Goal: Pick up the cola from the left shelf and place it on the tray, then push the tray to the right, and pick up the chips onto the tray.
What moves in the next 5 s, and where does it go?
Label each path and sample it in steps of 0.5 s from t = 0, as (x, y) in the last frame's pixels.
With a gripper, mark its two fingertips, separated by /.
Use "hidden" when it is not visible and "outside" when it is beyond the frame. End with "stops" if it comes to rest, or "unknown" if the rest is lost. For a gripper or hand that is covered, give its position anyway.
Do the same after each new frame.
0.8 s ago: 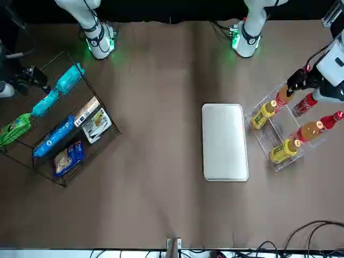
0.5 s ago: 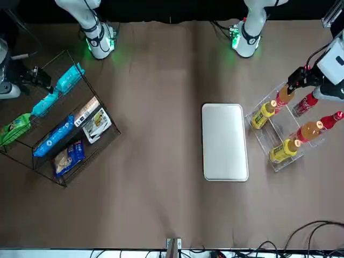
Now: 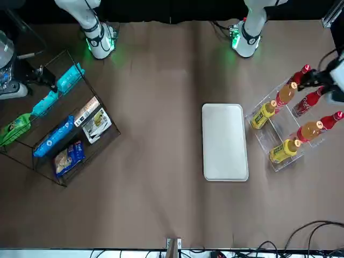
red cola bottle: (307, 103) (307, 103) (307, 103) (307, 103) (308, 103) (317, 98) (306, 105) (273, 126) (242, 142) (230, 145) (230, 145)
left gripper: (57, 88)/(54, 92) (48, 96)/(45, 100) (49, 96)/(47, 103) (50, 96)/(49, 105) (48, 94)/(47, 103) (48, 94)/(47, 102) (48, 95)/(47, 104) (48, 97)/(47, 107) (47, 98)/(46, 109) (47, 98)/(45, 110) (44, 95)/(42, 106)
right gripper: (300, 81)/(299, 90) (317, 83)/(315, 91) (317, 85)/(320, 93) (315, 87)/(323, 96) (318, 88)/(324, 94) (328, 83)/(333, 87) (315, 92)/(320, 96) (277, 117)/(281, 122) (243, 137)/(245, 142) (234, 141)/(235, 146) (244, 142)/(244, 148)

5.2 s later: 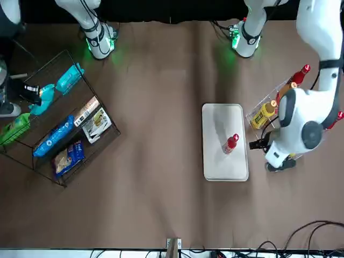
red cola bottle: (230, 145) (231, 144) (231, 145) (229, 147) (217, 149) (182, 142) (160, 132) (156, 129) (153, 127) stops
white rectangular tray: (225, 142) (225, 142) (225, 143) (223, 145) (212, 148) (180, 143) (160, 131) (155, 129) (152, 127) stops
teal chips pack: (43, 99) (61, 97) (91, 93) (111, 101) (119, 114) (126, 124) (135, 130) (138, 132) (141, 133) stops
left gripper: (42, 92)/(40, 104) (58, 87)/(57, 101) (90, 86)/(89, 98) (111, 98)/(109, 108) (120, 111)/(118, 119) (127, 123)/(125, 129) (137, 127)/(135, 133) (139, 128)/(137, 135) (141, 129)/(138, 136) (120, 123)/(120, 131) (89, 107)/(91, 117)
right gripper: (250, 143)/(250, 148) (239, 144)/(239, 149) (240, 140)/(240, 144) (237, 140)/(238, 144) (226, 141)/(227, 145) (192, 134)/(192, 139) (175, 130)/(176, 135) (190, 135)/(190, 141) (213, 136)/(212, 144) (249, 107)/(250, 117) (269, 88)/(270, 99)

